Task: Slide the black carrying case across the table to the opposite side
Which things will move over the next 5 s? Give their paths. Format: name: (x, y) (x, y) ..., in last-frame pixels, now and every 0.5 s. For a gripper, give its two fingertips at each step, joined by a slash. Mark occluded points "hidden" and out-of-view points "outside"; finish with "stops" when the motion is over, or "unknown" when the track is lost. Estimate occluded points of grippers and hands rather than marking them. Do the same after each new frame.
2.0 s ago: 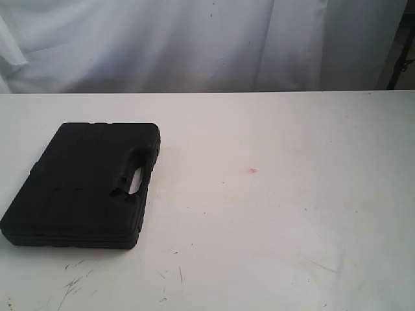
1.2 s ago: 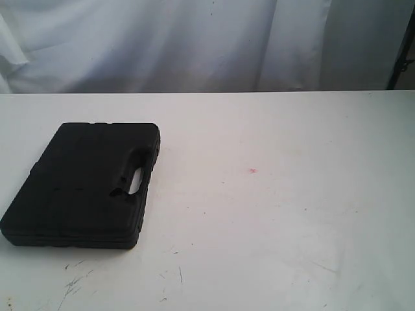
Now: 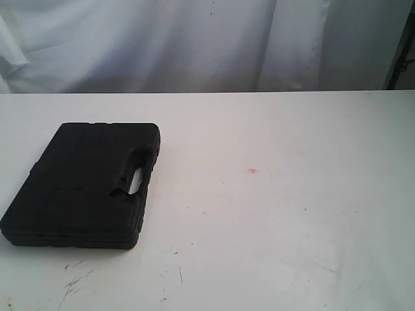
black carrying case: (86, 185) (86, 185) (86, 185) (86, 185) (86, 185) (86, 185) (89, 185) (112, 187) (153, 185) (181, 184) (197, 182)
robot's left gripper: outside outside (40, 145)/(40, 145) (108, 144)/(108, 144) (134, 168)/(136, 168) (138, 174)/(156, 174) (146, 182)/(154, 182) (172, 184)/(179, 183) (215, 178)/(223, 176) (247, 180)/(255, 178) (257, 176)/(263, 174)

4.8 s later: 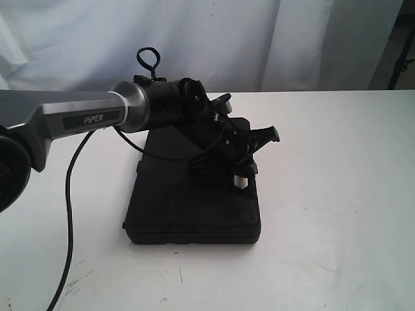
black carrying case: (194, 181) (201, 182) (205, 183) stops
robot's left gripper: (253, 175)/(260, 172) (262, 176)/(268, 174) (263, 171)/(276, 166) (251, 161)/(270, 154) (235, 90)/(235, 90) (172, 67)/(172, 67) (97, 104)/(97, 104) (58, 95)/(58, 95) (16, 122)/(16, 122) outside outside

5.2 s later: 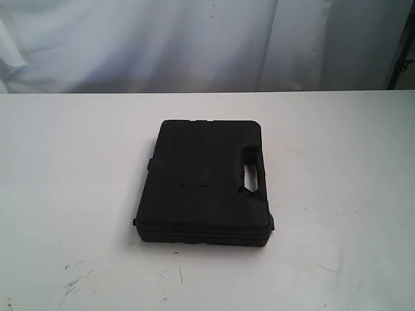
robot's right gripper: outside outside outside outside outside outside outside outside outside (348, 119)/(348, 119) (279, 140)/(280, 140)

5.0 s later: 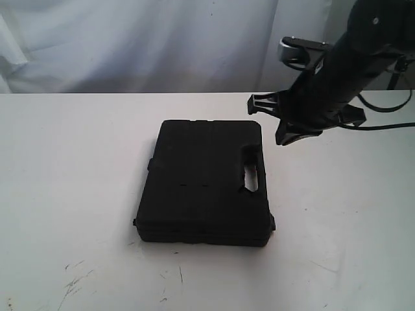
black carrying case: (205, 183) (205, 183) (205, 183) (206, 183) (224, 185) (278, 183) (312, 179) (318, 179) stops
robot's right gripper: (279, 140)/(280, 140) (254, 159)/(274, 160) (253, 172)/(271, 173) (255, 177)/(268, 177) (274, 179)/(282, 179) (326, 174)/(335, 174) (359, 171)/(369, 171) (361, 171)/(370, 170) (355, 161)/(379, 160) (368, 93)/(376, 94) (393, 45)/(393, 45)

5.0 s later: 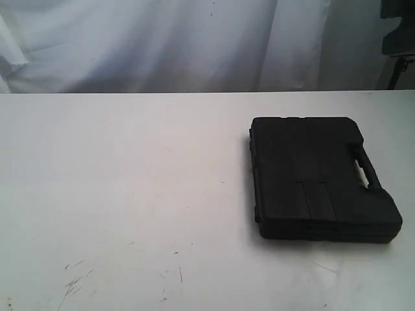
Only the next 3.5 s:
robot's right gripper: (393, 45)/(393, 45) outside outside outside outside outside stops

